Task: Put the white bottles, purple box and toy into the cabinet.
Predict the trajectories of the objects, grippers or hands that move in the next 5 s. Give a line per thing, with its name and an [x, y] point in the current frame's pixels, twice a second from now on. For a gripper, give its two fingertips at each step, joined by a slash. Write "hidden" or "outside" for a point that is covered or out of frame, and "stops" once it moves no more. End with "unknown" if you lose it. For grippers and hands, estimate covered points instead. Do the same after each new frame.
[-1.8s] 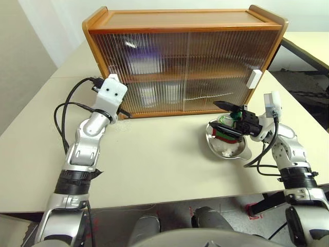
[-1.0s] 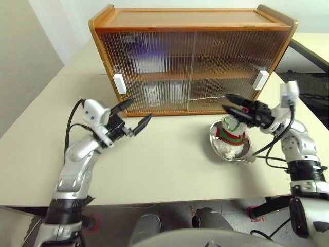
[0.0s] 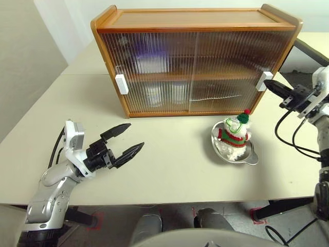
ribbed glass sliding door: [232, 72] [228, 71] [218, 71] [198, 71] [169, 73] stops
white plush toy with green sweater: [233, 137] [230, 135] [227, 135] [226, 135] [227, 136] [229, 137] [232, 138] [232, 138] [233, 138] [232, 137] [236, 108]
left gripper: [131, 124]/[144, 143] [134, 124]/[146, 142] [134, 123]/[147, 141] [134, 124]/[146, 143] [134, 127]/[147, 145] [140, 126]/[152, 146] [140, 120]/[153, 140] [139, 114]/[152, 135] stops
right gripper: [264, 80]/[264, 82] [266, 78]/[266, 80] [256, 79]/[256, 80] [234, 80]/[233, 81] [205, 81]/[204, 83] [189, 82]/[188, 83] [228, 102]/[223, 109] [256, 125]/[248, 135] [245, 130]/[237, 139] [237, 134]/[231, 140] [239, 105]/[234, 110]

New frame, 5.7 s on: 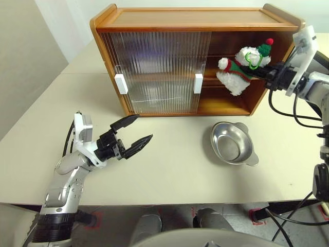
white plush toy with green sweater: [242, 68] [239, 60] [238, 55] [239, 56] [240, 57] [236, 57] [239, 57] [234, 57] stops
steel bowl with handles: [232, 143] [232, 143] [232, 143] [234, 144] [236, 145] [234, 144] [236, 145] [233, 144] [233, 145] [225, 136] [222, 126]
right gripper: [242, 65]/[240, 68] [239, 57]/[236, 60] [237, 52]/[234, 55] [247, 59]/[243, 64] [257, 65]/[252, 72] [261, 109]/[257, 111] [268, 147]/[266, 148] [254, 158]/[252, 160] [247, 157]/[247, 158] [246, 135]/[246, 136] [242, 127]/[242, 128]

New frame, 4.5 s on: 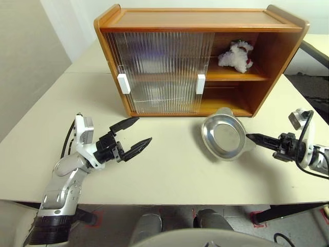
ribbed glass sliding door: [169, 73] [169, 73] [169, 73] [167, 73] [167, 73] [167, 73] [167, 73] [167, 73] [170, 73] [171, 73] [193, 73]
steel bowl with handles: [225, 136] [222, 126] [218, 113] [221, 103] [224, 95] [220, 92] [219, 91] [219, 91] [222, 92] stops
right gripper: [246, 135]/[246, 136] [242, 127]/[242, 128] [234, 115]/[234, 116] [236, 105]/[235, 106] [236, 100]/[235, 101] [232, 95]/[232, 96] [225, 101]/[224, 103] [214, 113]/[213, 115] [187, 105]/[186, 107] [188, 88]/[187, 90] [212, 80]/[211, 82]

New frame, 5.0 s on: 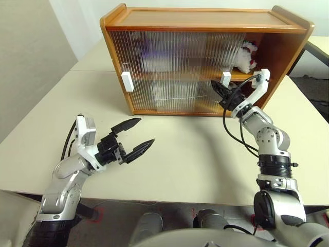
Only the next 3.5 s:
ribbed glass sliding door: [193, 73] [207, 73] [230, 70] [236, 72] [236, 72] [244, 74] [239, 74] [249, 76]
white plush toy with green sweater: [240, 57] [238, 57] [237, 55] [237, 55] [237, 55] [245, 57] [240, 57] [250, 58]
steel bowl with handles: [223, 92] [222, 92] [221, 90] [221, 90] [221, 90] [227, 93] [223, 92] [232, 94]
left gripper: [141, 118]/[155, 139] [141, 118]/[155, 138] [142, 118]/[156, 138] [142, 118]/[156, 138] [141, 118]/[155, 137] [127, 116]/[143, 135] [63, 122]/[87, 122] [66, 120]/[90, 121]
right gripper: [212, 80]/[211, 82] [227, 79]/[225, 80] [253, 76]/[252, 77] [261, 77]/[259, 78] [262, 77]/[261, 78] [229, 98]/[226, 99] [289, 119]/[273, 120] [295, 114]/[279, 113]

